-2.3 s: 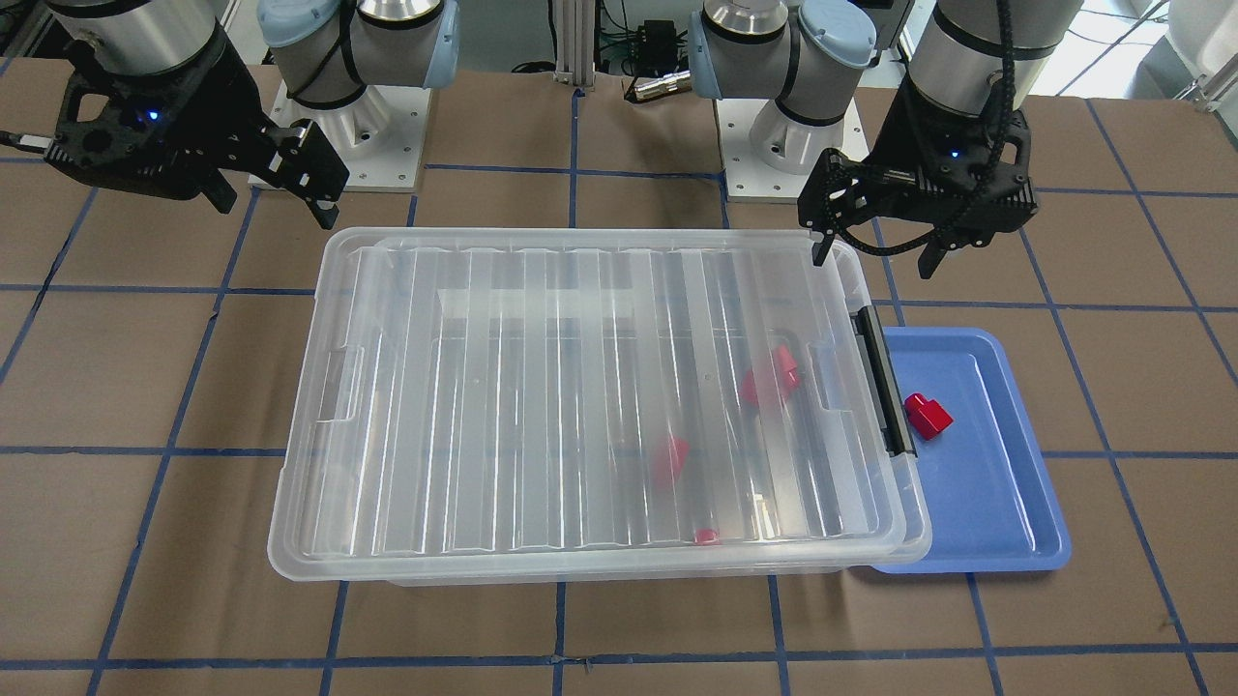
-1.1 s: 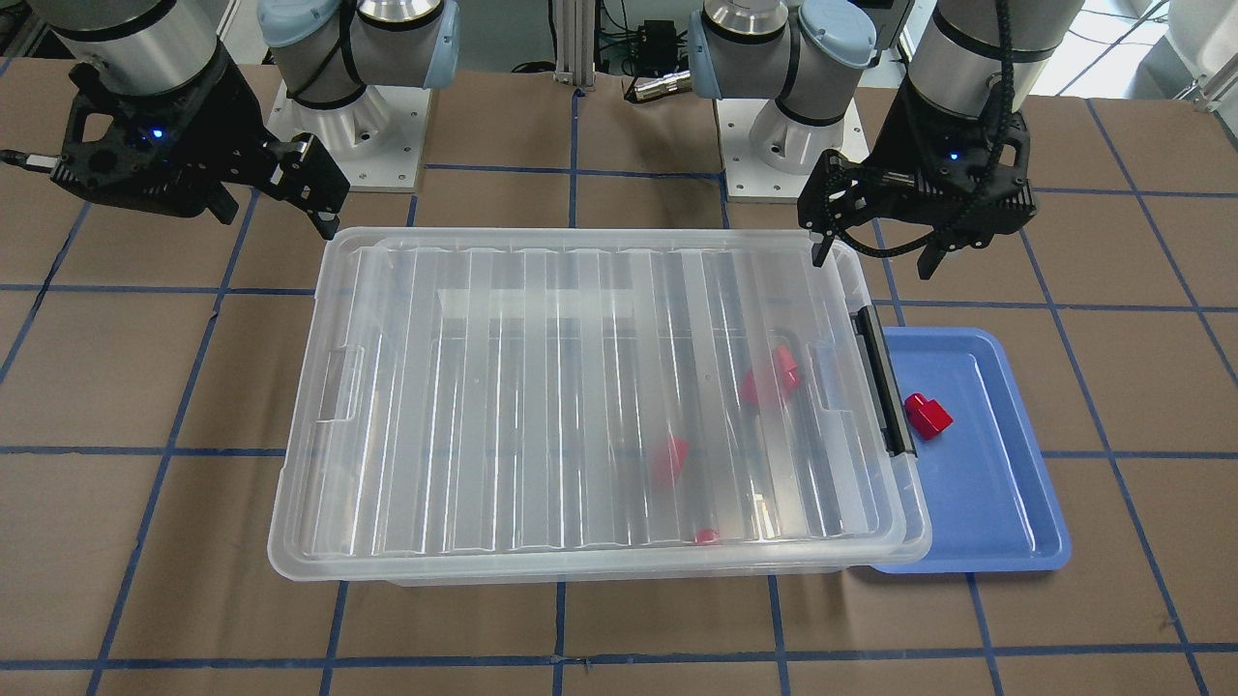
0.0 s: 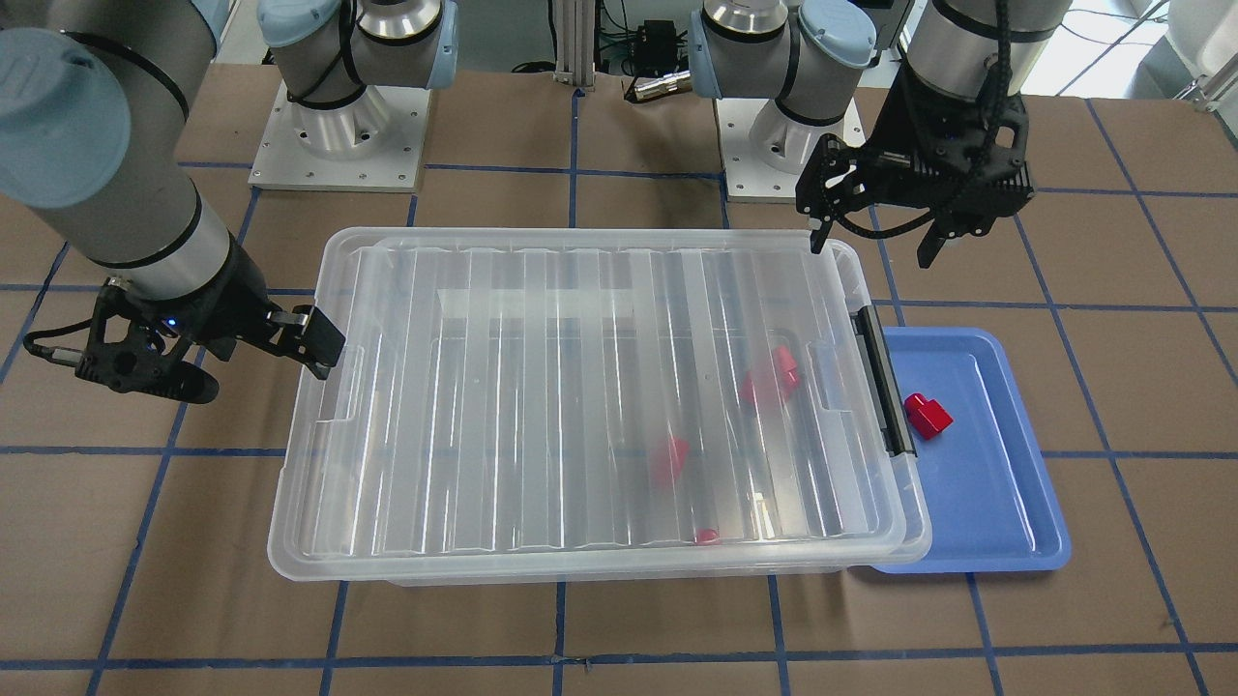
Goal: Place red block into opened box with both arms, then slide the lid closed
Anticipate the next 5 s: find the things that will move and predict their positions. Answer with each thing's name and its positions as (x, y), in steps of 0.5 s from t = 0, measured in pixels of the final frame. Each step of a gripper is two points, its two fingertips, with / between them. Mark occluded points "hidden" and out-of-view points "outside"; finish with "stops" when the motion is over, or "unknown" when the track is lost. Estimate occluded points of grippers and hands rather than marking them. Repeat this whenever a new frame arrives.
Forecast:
clear plastic lid: (584, 398) (584, 398) (584, 398) (584, 398) (584, 398) (584, 398) (558, 399) (524, 400) (497, 399) (475, 398) (453, 396)
red block: (927, 414) (927, 414) (927, 414) (927, 414) (927, 414) (927, 414) (927, 414) (927, 414) (942, 403) (967, 386) (978, 370)
robot's left gripper: (916, 261)/(818, 248) (969, 258)/(873, 252) (1019, 331)/(945, 340) (1010, 379)/(950, 396) (984, 390)/(930, 409) (968, 392)/(918, 416) (956, 398)/(908, 422) (954, 407)/(905, 431) (938, 414)/(912, 426) (941, 407)/(922, 415) (995, 367)/(972, 374)
robot's right gripper: (323, 368)/(234, 351) (329, 399)/(242, 382) (325, 409)/(238, 394) (304, 415)/(218, 398) (319, 415)/(236, 399) (321, 418)/(239, 405) (298, 421)/(214, 408) (248, 428)/(164, 412) (211, 428)/(126, 416) (185, 425)/(97, 416) (173, 423)/(82, 417)

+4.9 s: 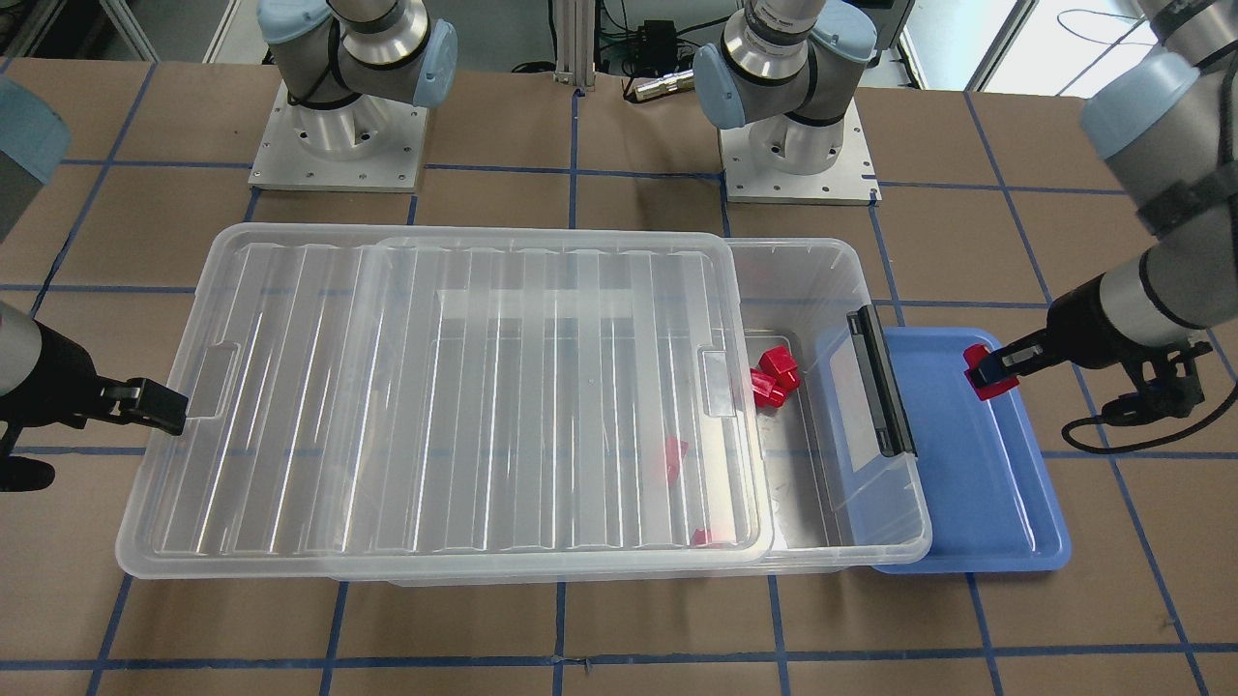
clear plastic lid: (457, 396) (432, 395) (410, 394) stops
red block: (988, 371) (911, 365) (837, 361) (806, 375) (776, 389) (762, 400) (758, 409) (749, 419) (731, 429) stops
robot's left gripper: (993, 374)/(970, 382) (909, 346)/(880, 350) (845, 354)/(817, 358) (806, 384)/(780, 388) (780, 386)/(755, 389) (772, 405)/(747, 406) (767, 411)/(742, 412) (766, 411)/(742, 412) (795, 416)/(744, 418) (836, 391)/(760, 395) (875, 325)/(788, 328)
robot's right gripper: (176, 423)/(86, 417) (148, 422)/(57, 417) (128, 418)/(35, 416) (120, 414)/(25, 411) (93, 395)/outside (72, 364)/outside (76, 362)/outside (80, 364)/outside (81, 363)/outside (78, 357)/outside (77, 353)/outside

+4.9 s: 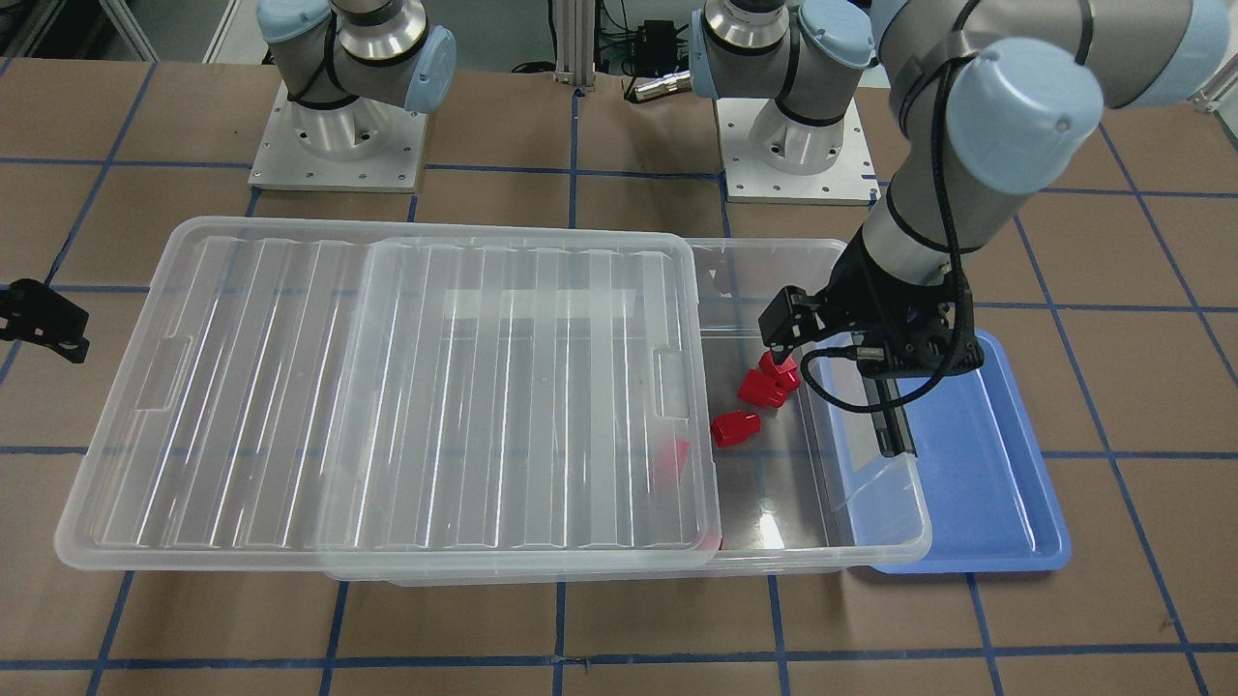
clear plastic lid: (406, 394) (406, 394) (406, 394) (406, 394) (406, 394) (414, 395) (445, 397) (498, 398) (551, 400) (572, 399) (583, 398)
robot's left gripper: (870, 336)/(784, 339) (912, 261)/(816, 264) (923, 250)/(822, 242) (923, 242)/(823, 234) stops
robot's right gripper: (77, 353)/outside (63, 355)/outside (56, 357)/outside (77, 373)/outside (98, 376)/(13, 366) (115, 374)/(31, 365) (150, 378)/(64, 369) (219, 386)/(133, 373) (265, 387)/(180, 373) (283, 386)/(198, 373) (290, 385)/(204, 373)

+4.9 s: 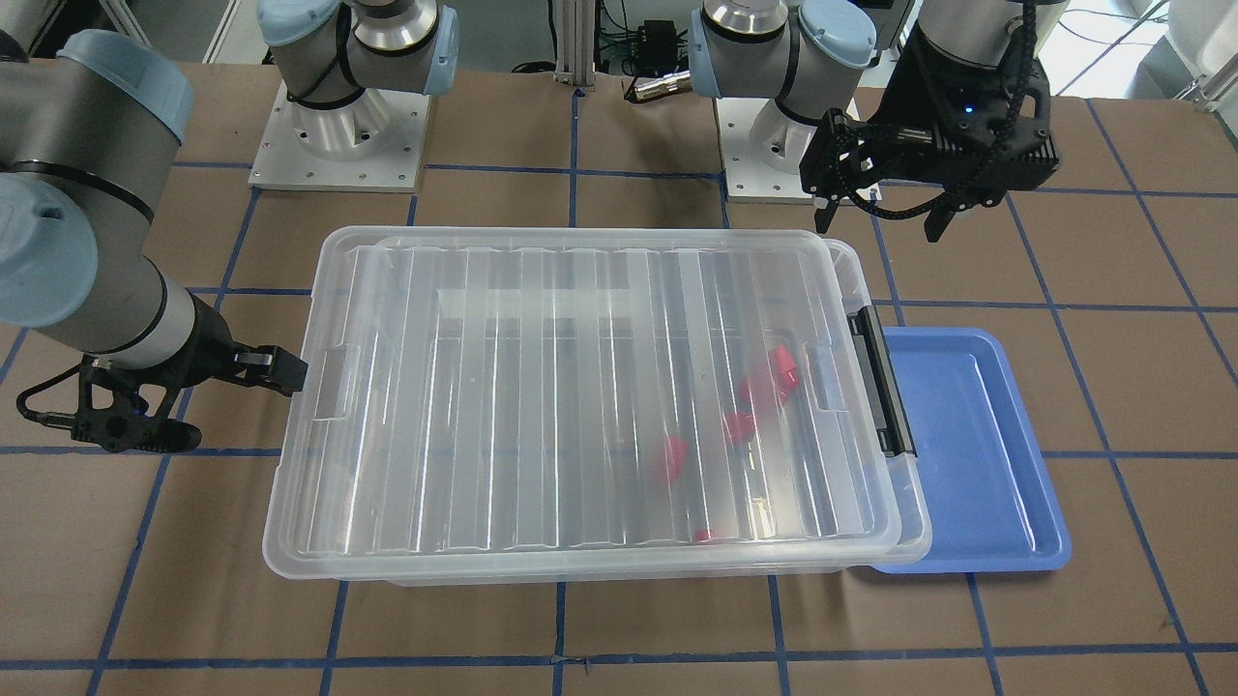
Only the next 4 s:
robot's right gripper: (289, 385)/(203, 373) (295, 384)/(208, 373) (294, 385)/(207, 374) (261, 354)/(165, 341) (297, 296)/(199, 282) (328, 278)/(230, 263) (324, 260)/(225, 246) (321, 246)/(221, 231) (322, 243)/(221, 229)

